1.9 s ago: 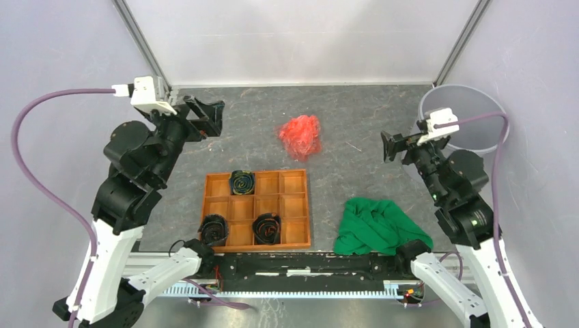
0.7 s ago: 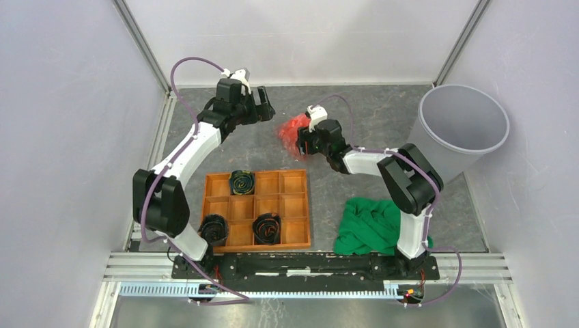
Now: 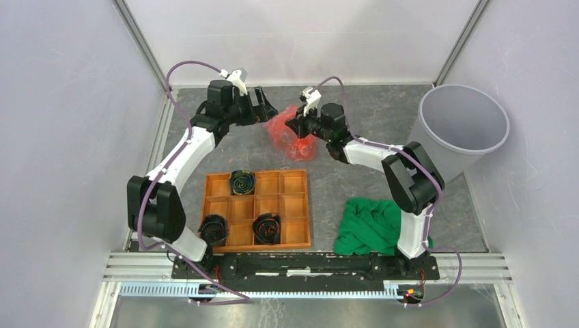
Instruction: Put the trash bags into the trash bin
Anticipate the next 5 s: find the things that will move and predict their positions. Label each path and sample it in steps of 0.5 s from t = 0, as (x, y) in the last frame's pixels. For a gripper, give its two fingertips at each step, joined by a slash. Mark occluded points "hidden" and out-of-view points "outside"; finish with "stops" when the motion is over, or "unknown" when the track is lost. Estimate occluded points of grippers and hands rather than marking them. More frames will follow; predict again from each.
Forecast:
red translucent trash bag: (293, 133) (300, 137) (323, 127) (331, 122) (329, 131) (303, 117) (276, 120) (270, 128) (300, 151) stops
robot's left gripper: (257, 116)/(276, 112) (258, 118)/(277, 114) (270, 124)/(285, 118) (288, 133)/(293, 123) (299, 129)/(297, 122) (278, 105)/(278, 105) (260, 103)/(260, 103) (283, 114)/(283, 114) (304, 142)/(304, 142) (301, 145)/(301, 145) (300, 144)/(300, 144)
robot's right gripper: (287, 122)/(287, 122) (296, 117)/(296, 117) (322, 109)/(322, 109) (329, 105)/(329, 105) (328, 107)/(328, 107) (326, 111)/(327, 111) (311, 118)/(329, 110) (314, 104)/(333, 88) (318, 128)/(330, 103) (324, 138)/(333, 112) (314, 136)/(317, 117)

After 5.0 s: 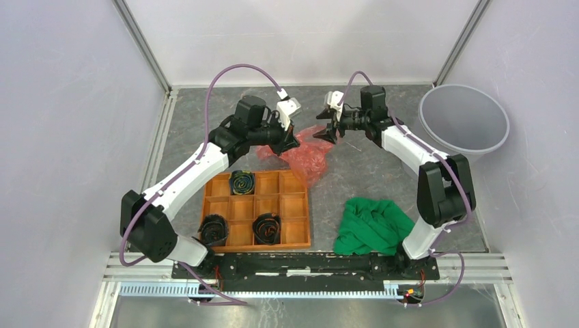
red translucent trash bag: (301, 155) (317, 140) (332, 129) (338, 126) (334, 130) (336, 78) (315, 114) (316, 102) (317, 100) (304, 116) (311, 154)
robot's left gripper: (299, 144)/(299, 144) (289, 126)/(303, 134) (314, 152)/(325, 154) (311, 144)/(323, 148) (314, 139)/(314, 139) (298, 47)/(298, 47) (276, 140)/(276, 140) (290, 84)/(290, 84) (269, 123)/(269, 123) (264, 77)/(264, 77) (260, 125)/(277, 125)
robot's right gripper: (314, 135)/(317, 119) (339, 100)/(339, 100) (347, 100)/(347, 100) (341, 100)/(341, 100) (345, 104)/(345, 104) (364, 51)/(364, 51) (354, 133)/(354, 133) (349, 74)/(349, 74) (337, 130)/(337, 130) (353, 86)/(353, 86) (354, 105)/(354, 105)

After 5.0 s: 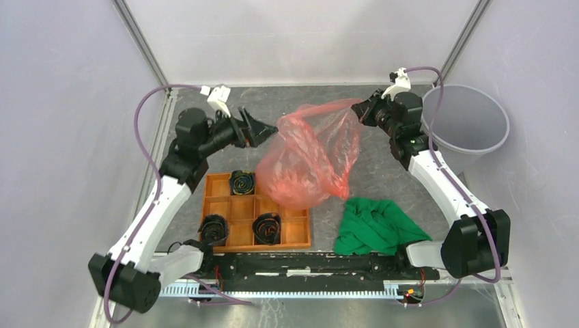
red translucent trash bag: (311, 157) (336, 154) (353, 133) (352, 129) (337, 134) (316, 136) (319, 136) (315, 132) (303, 77) (269, 124) (269, 109)
robot's left gripper: (260, 127)/(276, 128) (279, 119)/(291, 121) (310, 119)/(326, 124) (320, 119)/(340, 124) (303, 122)/(303, 122) (273, 129)/(273, 129) (277, 132)/(277, 132) (275, 131)/(275, 131) (250, 64)/(250, 64) (248, 169)/(248, 169) (240, 109)/(240, 109)
robot's right gripper: (354, 105)/(354, 105) (371, 91)/(371, 91) (343, 72)/(343, 72) (321, 80)/(321, 80) (318, 99)/(336, 92) (348, 130)/(377, 122) (341, 164)/(363, 166) (341, 142)/(341, 142) (332, 52)/(332, 52) (313, 158)/(313, 158) (308, 98)/(308, 98)

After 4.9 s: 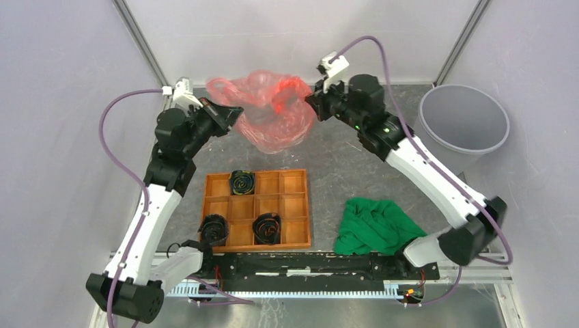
red translucent trash bag: (270, 109) (264, 110) (268, 128) (275, 145) (278, 147) (278, 148) (277, 148) (278, 144) (261, 138) (233, 130) (209, 131)
grey plastic trash bin: (457, 134) (457, 134) (457, 134) (457, 134) (457, 134) (453, 137) (393, 132) (364, 133) stops
robot's left gripper: (242, 108)/(242, 108) (223, 125)/(223, 125) (225, 132)/(225, 132) (237, 138)/(237, 138) (240, 141)/(240, 141) (241, 141)/(241, 141) (239, 139)/(239, 139) (239, 135)/(239, 135) (232, 123)/(232, 123) (208, 86)/(208, 86) (200, 57)/(200, 57)
robot's right gripper: (305, 98)/(305, 98) (310, 125)/(310, 125) (312, 131)/(320, 126) (373, 112)/(406, 106) (414, 121)/(433, 118) (418, 119)/(418, 119) (353, 127)/(353, 127) (327, 141)/(336, 133) (306, 127)/(327, 106) (280, 133)/(301, 117) (262, 136)/(279, 132)

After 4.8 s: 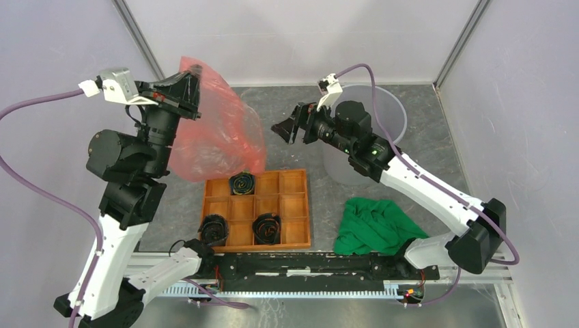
red translucent trash bag: (214, 129) (197, 135) (205, 129) (291, 82) (365, 54) (348, 82) (356, 98) (357, 107) (345, 115) (333, 121) (315, 115)
grey plastic trash bin: (363, 133) (363, 133) (363, 133) (363, 133) (363, 133) (363, 133) (363, 133) (363, 133) (363, 133) (360, 132) (331, 126)
robot's left gripper: (201, 63)/(201, 63) (198, 52)/(198, 52) (195, 53)/(195, 53) (238, 35)/(238, 35) (304, 54)/(304, 54) (296, 68)/(296, 68) (298, 72)/(298, 72) (294, 70)/(294, 70) (310, 79)/(310, 79) (312, 96)/(312, 96) (283, 92)/(283, 92)
robot's right gripper: (272, 127)/(293, 121) (230, 170)/(244, 166) (231, 152)/(231, 152) (361, 72)/(361, 72) (392, 79)/(392, 79) (380, 85)/(380, 85) (398, 91)/(398, 91) (385, 82)/(385, 82) (370, 101)/(370, 101) (337, 133)/(337, 133) (290, 132)/(290, 132)

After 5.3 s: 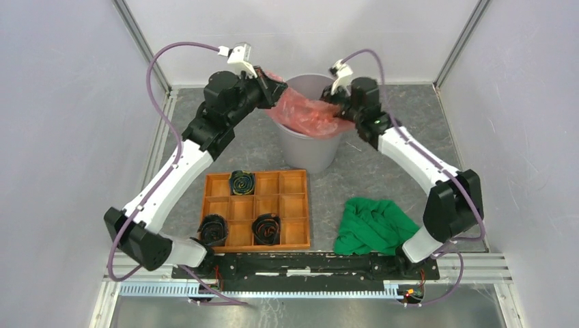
red translucent trash bag: (310, 113) (310, 102) (307, 103) (302, 104) (298, 106) (300, 111) (300, 111) (298, 112) stops
robot's left gripper: (286, 84)/(286, 84) (279, 79)/(279, 79) (268, 83)/(268, 83) (275, 83)/(275, 83) (281, 100)/(281, 100) (274, 106)/(274, 106) (265, 108)/(265, 108) (262, 115)/(262, 115) (263, 121)/(263, 121) (264, 133)/(264, 133) (233, 105)/(257, 109)
robot's right gripper: (308, 110)/(308, 110) (318, 83)/(319, 82) (345, 90)/(370, 78) (307, 125)/(315, 120) (292, 129)/(303, 123) (309, 115)/(333, 102) (311, 116)/(335, 104) (326, 107)/(349, 106) (310, 102)/(328, 107) (319, 95)/(319, 95) (328, 104)/(328, 104)

